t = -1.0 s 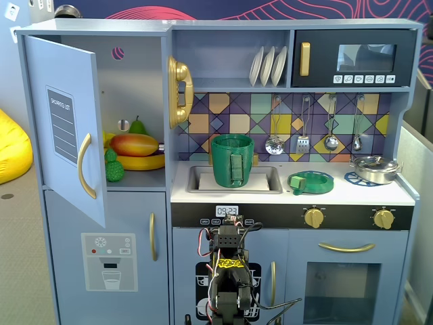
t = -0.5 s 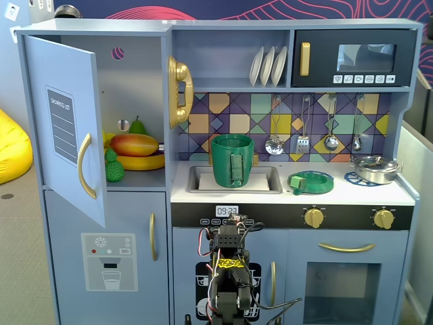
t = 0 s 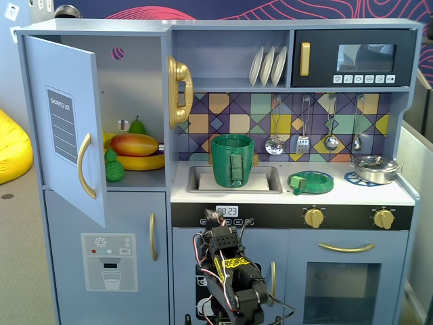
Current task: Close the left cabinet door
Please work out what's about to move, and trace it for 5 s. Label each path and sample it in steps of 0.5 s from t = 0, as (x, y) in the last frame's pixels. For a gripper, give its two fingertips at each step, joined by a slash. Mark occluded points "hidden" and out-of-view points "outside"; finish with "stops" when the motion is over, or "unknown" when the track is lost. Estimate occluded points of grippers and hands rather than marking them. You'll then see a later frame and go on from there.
blue cabinet door with shopping list: (66, 125) (66, 125) (66, 125) (68, 124) (71, 124) (74, 123) (81, 120) (93, 114) (98, 112) stops
gripper: (213, 280)/(213, 280) (164, 219)/(164, 219) (124, 184)/(124, 184) (85, 178)/(85, 178) (48, 181)/(48, 181) (25, 183)/(25, 183) (57, 162)/(57, 163) (109, 145)/(109, 145) (124, 143)/(124, 143) (135, 169)/(135, 169) (202, 212)/(202, 212)

